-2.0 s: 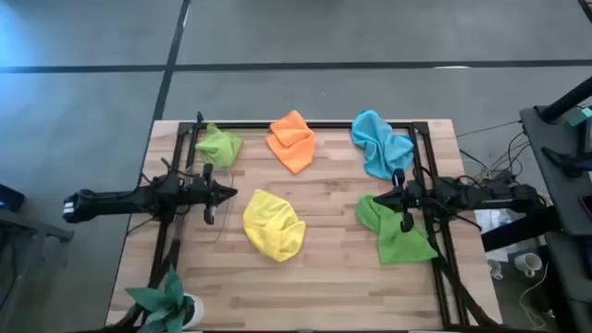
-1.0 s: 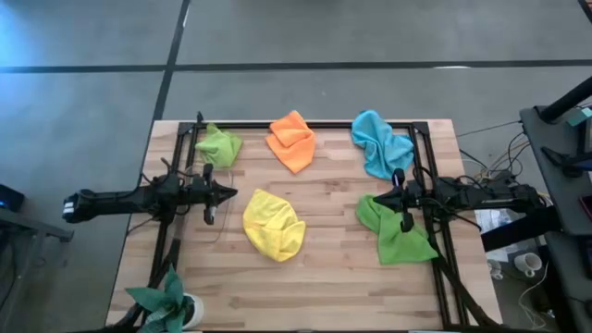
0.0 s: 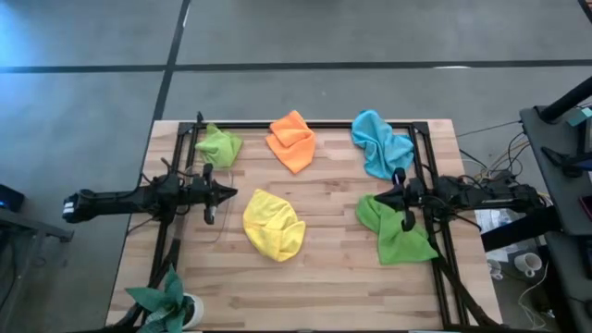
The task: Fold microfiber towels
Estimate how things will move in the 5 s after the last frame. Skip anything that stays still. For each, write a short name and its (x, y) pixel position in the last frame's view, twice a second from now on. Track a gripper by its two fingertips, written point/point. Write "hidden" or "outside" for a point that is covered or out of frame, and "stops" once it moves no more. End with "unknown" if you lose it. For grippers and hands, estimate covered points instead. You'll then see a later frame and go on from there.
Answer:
yellow microfiber towel: (274, 225) (274, 225) (274, 225) (274, 225) (274, 225) (274, 225) (275, 227) (275, 227) (275, 228) (280, 230) (299, 232)
robot's left gripper: (239, 194)/(239, 194) (239, 194)/(239, 194) (239, 193)/(239, 193) (239, 194)/(239, 194) (240, 199)/(240, 199) (242, 195)/(242, 196) (244, 189)/(244, 190) (259, 191)/(259, 191) (262, 193)/(262, 193) (262, 192)/(262, 193) (279, 200)/(279, 201)
robot's right gripper: (373, 198)/(373, 198) (369, 198)/(369, 198) (312, 238)/(312, 237) (273, 243)/(273, 233) (272, 233)/(273, 223) (273, 236)/(274, 227) (278, 237)/(278, 237) (278, 235)/(278, 230) (274, 241)/(275, 233) (274, 245)/(273, 244) (332, 237)/(332, 237)

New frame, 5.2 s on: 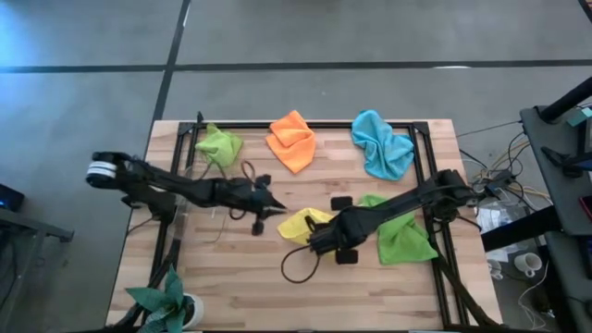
yellow microfiber towel: (309, 231) (314, 225) (313, 224) (310, 225) (304, 231) (302, 236) (304, 241) (304, 242) (303, 242) (301, 243) (298, 245)
robot's left gripper: (288, 211)/(287, 215) (300, 225)/(298, 234) (303, 230)/(303, 231) (291, 216)/(291, 216) (289, 242)/(289, 242) (286, 244)/(286, 244) (285, 246)/(285, 246) (285, 245)/(285, 245) (285, 246)/(285, 246) (278, 247)/(278, 247) (272, 251)/(272, 251)
robot's right gripper: (341, 228)/(341, 228) (342, 225)/(342, 225) (341, 224)/(341, 224) (340, 236)/(340, 230) (322, 249)/(322, 240) (315, 261)/(314, 252) (310, 270)/(310, 261) (306, 294)/(303, 281) (304, 287)/(300, 277) (303, 281)/(303, 281) (308, 270)/(308, 270)

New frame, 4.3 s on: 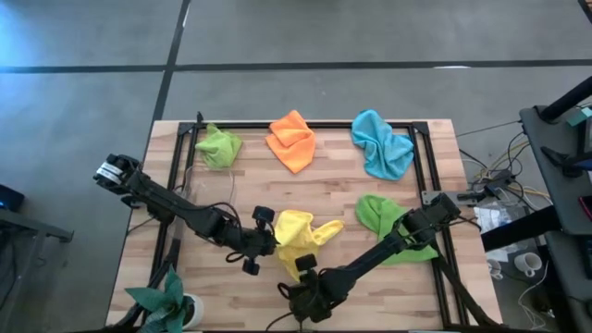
yellow microfiber towel: (302, 242) (299, 244) (296, 246) (292, 248) (305, 210) (305, 229) (306, 242) (308, 230) (310, 217) (311, 223) (313, 223)
robot's left gripper: (280, 244)/(280, 244) (274, 251)/(274, 251) (270, 250)/(270, 250) (274, 224)/(274, 224) (276, 183)/(276, 183) (277, 208)/(277, 208) (278, 226)/(278, 226) (283, 200)/(283, 200) (282, 193)/(282, 193) (287, 225)/(287, 225) (294, 231)/(294, 231)
robot's right gripper: (304, 282)/(304, 281) (306, 273)/(306, 273) (318, 266)/(318, 266) (341, 216)/(341, 216) (350, 172)/(350, 172) (345, 197)/(345, 196) (356, 221)/(356, 221) (342, 186)/(342, 186) (346, 180)/(346, 180) (351, 215)/(351, 215) (351, 204)/(351, 204)

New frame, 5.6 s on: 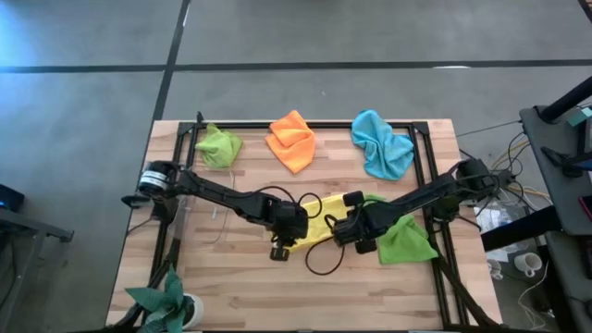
yellow microfiber towel: (314, 223) (314, 224) (315, 228) (315, 228) (311, 230) (306, 220) (308, 219) (312, 210) (315, 201) stops
robot's left gripper: (297, 239)/(296, 243) (293, 221)/(292, 230) (282, 231)/(282, 240) (295, 227)/(294, 236) (286, 246)/(285, 255) (290, 240)/(289, 250) (287, 243)/(286, 252) (282, 236)/(282, 246) (274, 231)/(276, 240) stops
robot's right gripper: (353, 221)/(352, 218) (335, 229)/(335, 219) (344, 239)/(342, 229) (342, 222)/(343, 213) (337, 217)/(336, 209) (325, 189)/(328, 180) (322, 194)/(327, 187) (327, 188)/(327, 188) (328, 172)/(328, 172) (325, 199)/(325, 199) (316, 211)/(317, 207)

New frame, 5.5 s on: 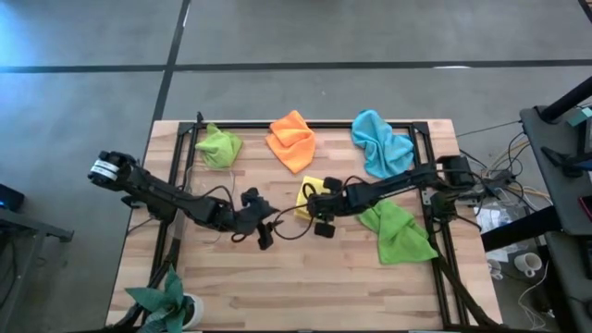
yellow microfiber towel: (317, 201) (317, 201) (317, 201) (317, 200) (317, 208) (317, 216) (318, 219) (320, 225) stops
robot's left gripper: (280, 210)/(283, 219) (279, 211)/(283, 220) (280, 214)/(284, 222) (281, 214)/(284, 222) (281, 214)/(284, 222) (282, 215)/(285, 224) (298, 202)/(300, 211) (305, 233)/(304, 242) (299, 221)/(299, 231) (273, 211)/(274, 220) (294, 199)/(297, 210)
robot's right gripper: (317, 211)/(318, 208) (316, 220)/(317, 214) (316, 222)/(317, 215) (316, 218)/(316, 217) (316, 223)/(316, 223) (321, 241)/(320, 236) (326, 228)/(326, 220) (338, 235)/(337, 225) (324, 213)/(324, 201) (322, 214)/(319, 203) (335, 209)/(334, 198)

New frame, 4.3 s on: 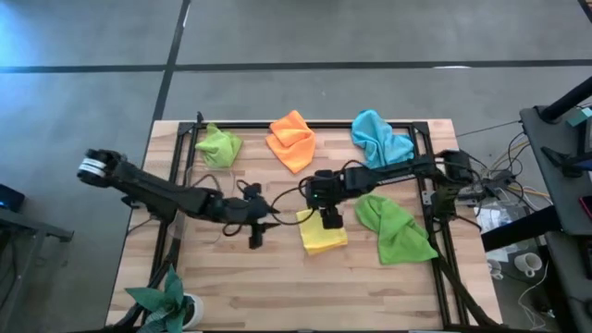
yellow microfiber towel: (322, 228) (322, 228) (322, 228) (322, 228) (323, 232) (292, 222) (237, 209) (219, 209) (209, 209) stops
robot's left gripper: (279, 212)/(280, 222) (281, 205)/(283, 214) (304, 200)/(308, 212) (312, 201)/(316, 213) (315, 221)/(316, 223) (292, 209)/(292, 209) (230, 194)/(230, 194) (200, 199)/(200, 199) (196, 202)/(196, 202) (193, 198)/(201, 202) (200, 193)/(207, 195)
robot's right gripper: (319, 212)/(317, 201) (332, 213)/(330, 202) (335, 210)/(334, 199) (342, 209)/(341, 198) (343, 204)/(343, 193) (343, 203)/(343, 192) (343, 201)/(343, 190) (343, 201)/(343, 190) (342, 201)/(343, 190) (342, 201)/(343, 190) (347, 197)/(348, 186)

